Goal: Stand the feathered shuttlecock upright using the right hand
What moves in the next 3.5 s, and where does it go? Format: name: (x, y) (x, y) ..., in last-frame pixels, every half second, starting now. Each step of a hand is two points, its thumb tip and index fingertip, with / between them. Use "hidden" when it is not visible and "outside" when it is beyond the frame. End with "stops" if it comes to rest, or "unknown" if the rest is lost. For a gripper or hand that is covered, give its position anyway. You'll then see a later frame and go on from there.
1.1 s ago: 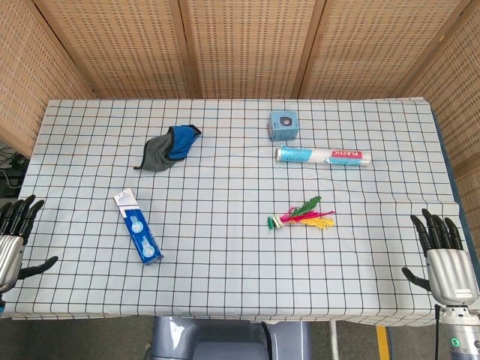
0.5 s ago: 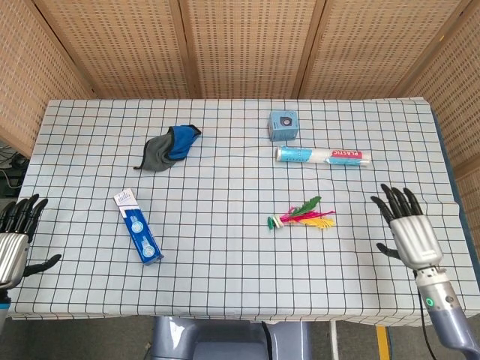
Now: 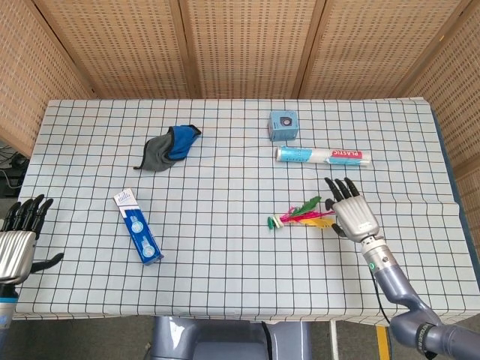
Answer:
colorful feathered shuttlecock: (301, 216) (301, 216) (301, 216) (300, 215) (307, 210) (319, 202) stops
right robot hand: (333, 225)/(328, 208) (329, 220)/(324, 207) (327, 215)/(324, 210) (325, 212)/(323, 208) (323, 203)/(320, 198) (321, 197)/(317, 192) (318, 203)/(311, 190) (344, 218)/(339, 180)

